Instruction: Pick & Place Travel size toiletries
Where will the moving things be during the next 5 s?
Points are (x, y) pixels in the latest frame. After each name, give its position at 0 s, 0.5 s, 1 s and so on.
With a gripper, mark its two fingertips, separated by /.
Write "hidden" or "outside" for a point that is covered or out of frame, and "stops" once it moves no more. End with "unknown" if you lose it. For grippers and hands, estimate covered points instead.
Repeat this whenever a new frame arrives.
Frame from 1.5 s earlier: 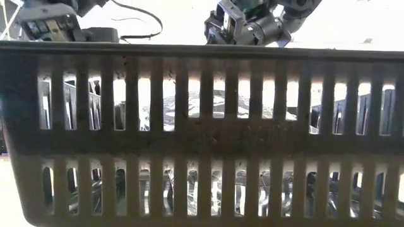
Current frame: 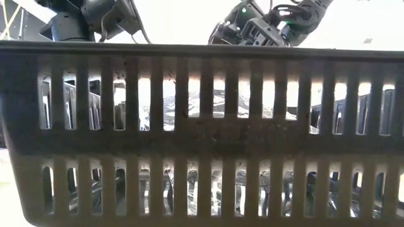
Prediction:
left gripper: (82, 129)/(110, 126) (85, 125)/(114, 123) (88, 120)/(117, 120) (104, 117)/(129, 113) (122, 132)/(147, 129) (133, 148)/(155, 145) (134, 150)/(155, 146) (135, 151)/(155, 148) (138, 162)/(155, 159) (133, 158)/(149, 156) (124, 144)/(140, 142)
right gripper: (227, 126)/(252, 129) (227, 126)/(252, 129) (227, 126)/(252, 129) (227, 126)/(252, 129) (223, 111)/(248, 115) (218, 85)/(240, 91) (232, 87)/(254, 93) (246, 88)/(269, 94) (251, 82)/(274, 88) (252, 83)/(274, 89) (251, 89)/(273, 95)

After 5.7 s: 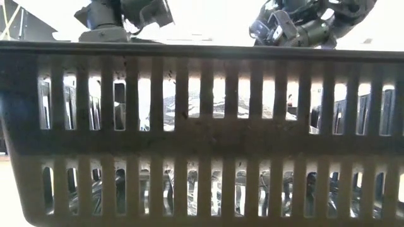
left gripper: (110, 123)/(126, 123) (82, 120)/(98, 120) (85, 120)/(101, 120) (87, 125)/(106, 125) (88, 130)/(112, 130) (94, 135)/(119, 135) (107, 143)/(132, 143) (124, 158)/(148, 154) (126, 158)/(148, 154) (128, 158)/(148, 154) (130, 158)/(149, 155)
right gripper: (249, 98)/(271, 104) (237, 110)/(259, 117) (234, 110)/(256, 117) (227, 105)/(249, 111) (220, 100)/(243, 106) (222, 111)/(246, 115) (227, 126)/(252, 129) (226, 128)/(251, 131) (218, 139)/(244, 142) (211, 149)/(236, 152) (205, 158)/(230, 161)

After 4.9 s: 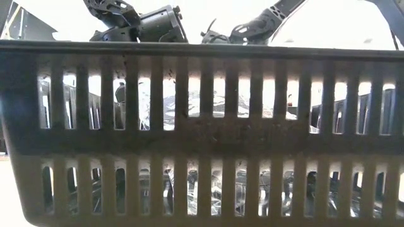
left gripper: (129, 158)/(148, 154) (133, 159)/(150, 156) (136, 160)/(153, 157) (139, 161)/(155, 158) (139, 161)/(155, 158) (139, 161)/(155, 158) (139, 161)/(155, 158) (139, 161)/(157, 158) (151, 138)/(173, 135) (133, 123)/(155, 120) (118, 105)/(138, 101)
right gripper: (205, 158)/(230, 161) (205, 158)/(230, 161) (205, 158)/(230, 161) (205, 158)/(230, 161) (205, 164)/(230, 167) (211, 173)/(224, 177) (213, 173)/(222, 177) (212, 163)/(221, 166) (211, 156)/(221, 159) (206, 126)/(216, 129) (201, 96)/(210, 100)

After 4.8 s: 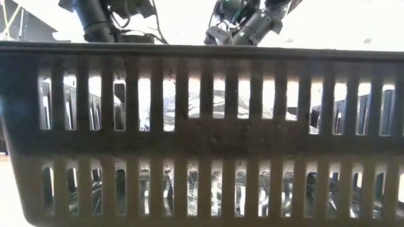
black packaged comb: hidden hidden (205, 54) hidden hidden (268, 160) stops
left gripper: (117, 117)/(139, 113) (120, 88)/(136, 82) (117, 73)/(129, 66) (117, 73)/(129, 66) (116, 73)/(129, 66) (115, 73)/(128, 66) (115, 73)/(128, 66) (115, 73)/(128, 66) (133, 66)/(142, 60) (138, 58)/(144, 52) (136, 58)/(142, 52)
right gripper: (202, 104)/(211, 107) (199, 85)/(208, 88) (197, 50)/(206, 54) outside outside (243, 79)/(259, 85) (246, 33)/(278, 45) (219, 57)/(248, 65) (211, 79)/(240, 85) (211, 95)/(240, 101) (221, 120)/(249, 126)

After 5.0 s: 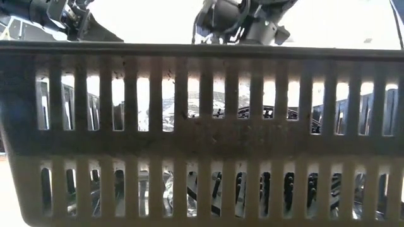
right gripper: (221, 120)/(249, 126) (225, 132)/(251, 137) (229, 143)/(252, 147) (231, 148)/(252, 151) (233, 148)/(250, 151) (234, 148)/(249, 151) (227, 88)/(246, 91) (271, 69)/(300, 73) (298, 94)/(327, 97) (313, 100)/(334, 103) (295, 98)/(311, 101)

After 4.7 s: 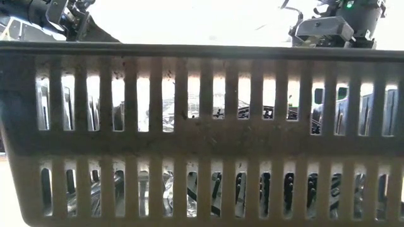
right gripper: (316, 98)/(331, 101) (281, 98)/(297, 101) (246, 98)/(262, 101) (240, 109)/(256, 112) (234, 120)/(249, 123) (234, 142)/(249, 145) (231, 161)/(249, 164) (228, 151)/(251, 154) (229, 136)/(254, 139) (219, 110)/(244, 115) (211, 98)/(237, 104)

